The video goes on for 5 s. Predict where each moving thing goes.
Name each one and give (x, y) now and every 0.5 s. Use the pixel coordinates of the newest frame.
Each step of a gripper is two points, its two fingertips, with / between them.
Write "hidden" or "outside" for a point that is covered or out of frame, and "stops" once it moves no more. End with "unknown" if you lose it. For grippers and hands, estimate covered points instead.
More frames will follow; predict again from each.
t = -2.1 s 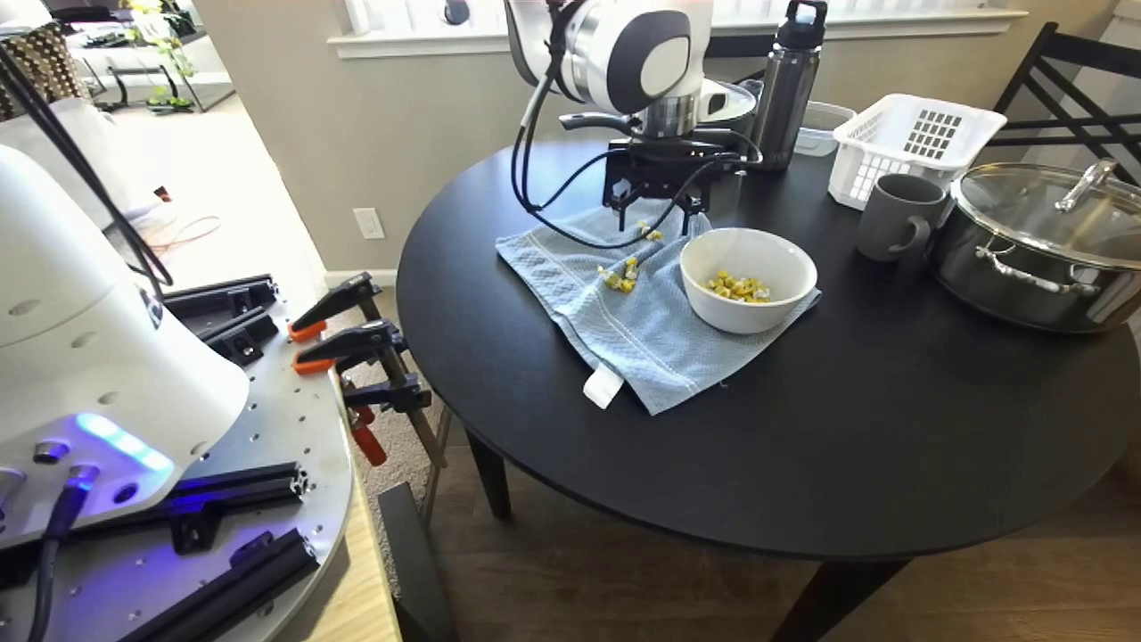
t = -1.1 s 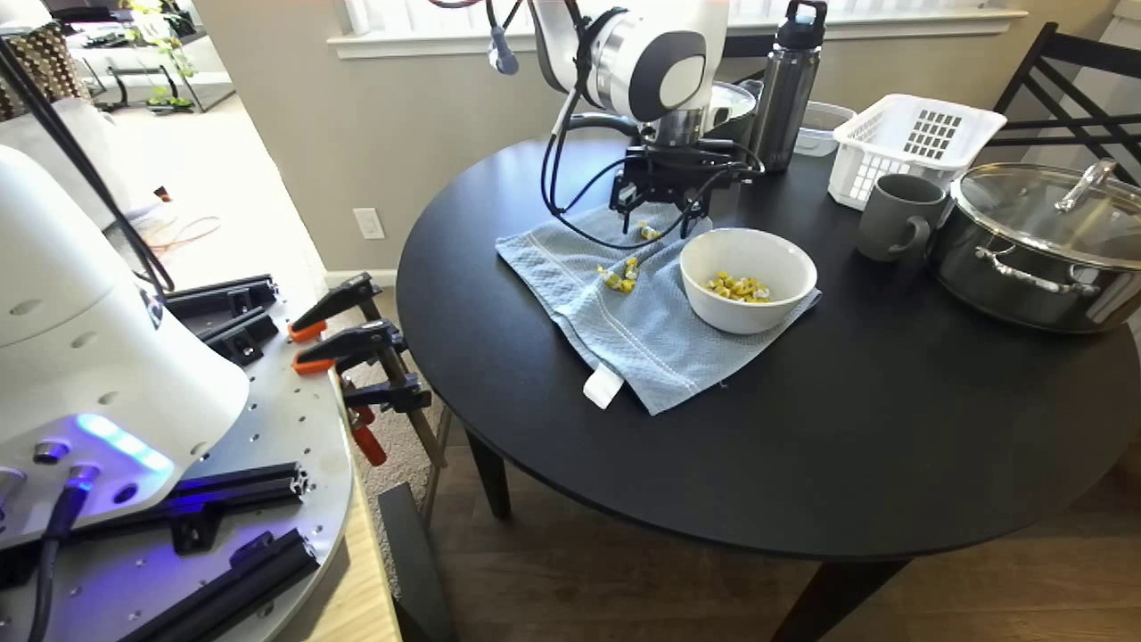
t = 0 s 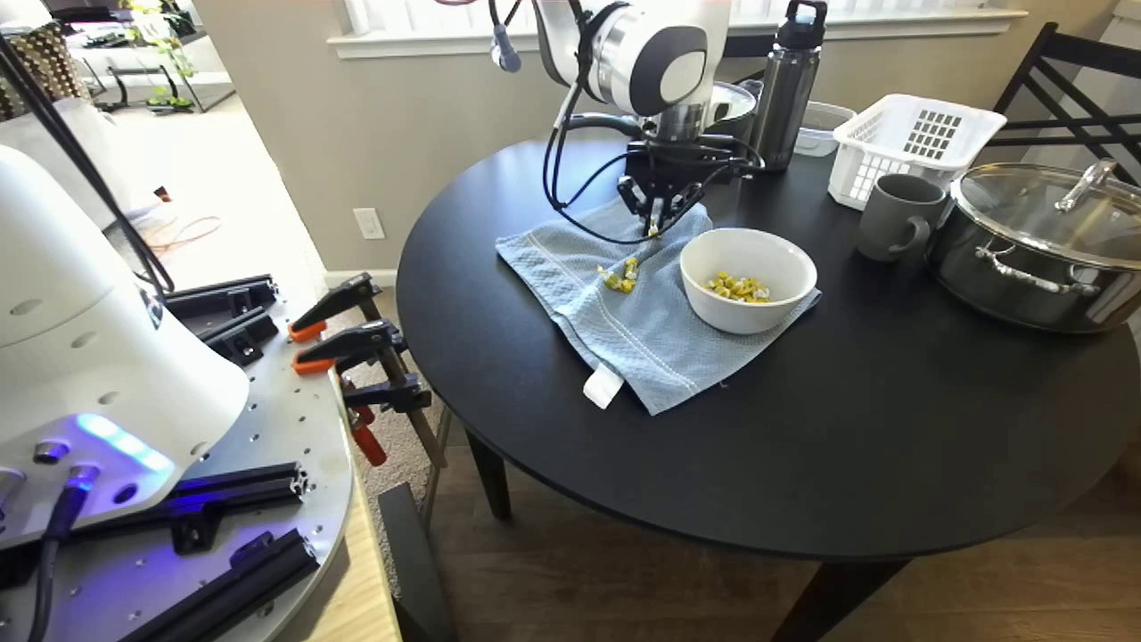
gold-wrapped candy: (653, 234) (661, 199) (700, 187) (731, 228) (722, 280) stops
gripper: (657, 237)/(648, 236) (665, 207)/(655, 207) (705, 192)/(694, 192) (756, 227)/(737, 228) (715, 214)/(666, 213) (659, 204)/(598, 197) (647, 241)/(586, 230) (635, 276)/(577, 260) (640, 286)/(587, 268) (640, 287)/(613, 277) (628, 282)/(627, 282)

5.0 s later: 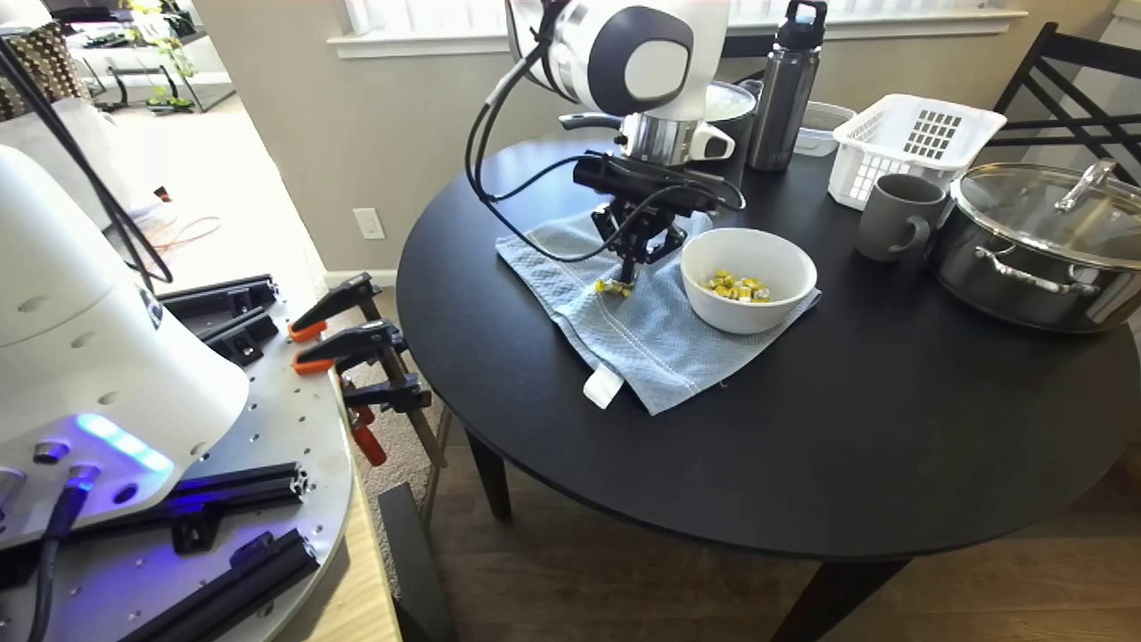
gripper: (628, 282)/(627, 282) (632, 287)/(606, 278) (637, 296)/(588, 272) (625, 297)/(592, 281) (609, 286)/(603, 283) (599, 284)/(599, 284) (622, 273)/(612, 269) (631, 284)/(595, 271) (634, 294)/(589, 276) (609, 302)/(591, 295) (599, 302)/(597, 301)

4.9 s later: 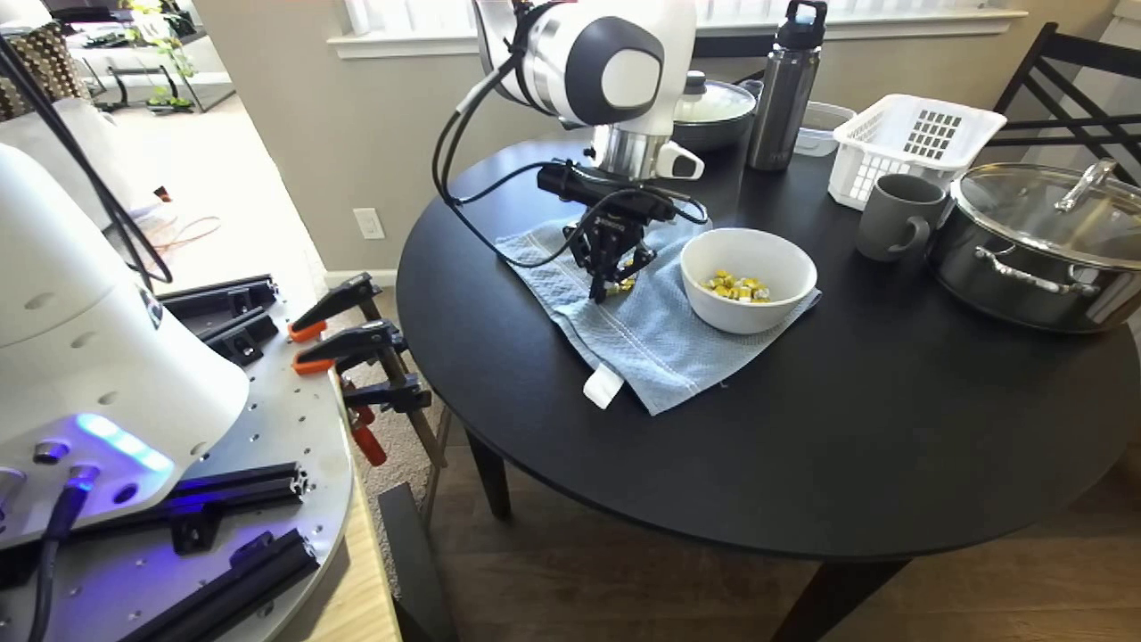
gold-wrapped candy: (611, 289) (621, 284) (627, 280) (634, 267) (653, 232) (690, 208) (723, 230) (711, 284) stops
gold-wrapped candy: (628, 280) (632, 278) (636, 274) (642, 268) (652, 265) stops
gripper: (599, 302)/(597, 301) (603, 300)/(601, 299) (614, 288)/(611, 288) (614, 283)/(613, 283) (640, 230)/(639, 230) (677, 211)/(676, 211) (721, 223)/(716, 223) (734, 220)/(695, 219) (694, 204)/(630, 205) (676, 221)/(615, 230) (680, 243)/(623, 254)

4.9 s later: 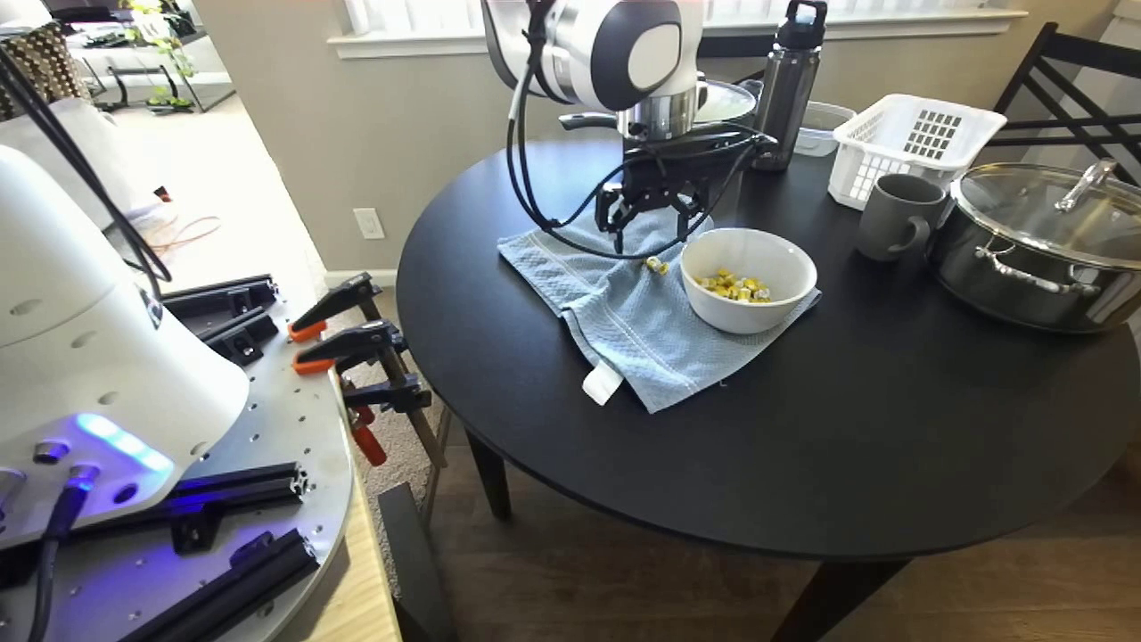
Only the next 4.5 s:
gold-wrapped candy: (656, 266) (656, 266) (656, 266) (658, 266) (657, 239) (677, 203) (713, 196) (727, 241) (727, 273) (727, 273)
gripper: (679, 241)/(621, 252) (683, 252)/(627, 263) (675, 262)/(640, 269) (663, 266)/(654, 268) (654, 243)/(644, 245) (677, 194)/(667, 196) (715, 192)/(703, 195) (748, 204)/(730, 210) (753, 197)/(700, 211) (760, 189)/(690, 208)

